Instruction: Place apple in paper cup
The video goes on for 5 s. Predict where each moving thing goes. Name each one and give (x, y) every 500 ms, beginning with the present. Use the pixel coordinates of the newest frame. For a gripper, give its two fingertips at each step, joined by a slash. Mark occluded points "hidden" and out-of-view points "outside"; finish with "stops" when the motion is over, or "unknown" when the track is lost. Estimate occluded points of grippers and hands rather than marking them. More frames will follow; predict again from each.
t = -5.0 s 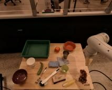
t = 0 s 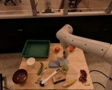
robot's right gripper: (68, 55)/(62, 45) (67, 54)/(60, 45) (66, 53)/(59, 44) (65, 53)/(58, 44) (65, 52)/(57, 45) (64, 52)/(56, 45) (63, 52)/(55, 45) (63, 51)/(54, 45) (63, 51)/(55, 44) (61, 50)/(53, 43) (60, 50)/(53, 43)

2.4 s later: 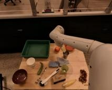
robot's right gripper: (65, 52)/(57, 45) (64, 52)/(55, 45) (63, 51)/(55, 45) (62, 51)/(54, 44) (61, 50)/(54, 43) (61, 50)/(53, 43) (60, 51)/(53, 44) (60, 53)/(54, 46) (61, 53)/(54, 47) stops

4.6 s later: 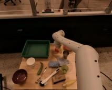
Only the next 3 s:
red apple: (57, 49) (57, 49) (57, 49) (57, 49) (58, 49) (59, 48) (58, 47)
robot's right gripper: (61, 54)/(54, 47) (61, 54)/(54, 47) (61, 54)/(54, 47) (60, 52)/(56, 49) (58, 50)/(58, 49) (58, 49)/(58, 48) (58, 47)/(57, 47)

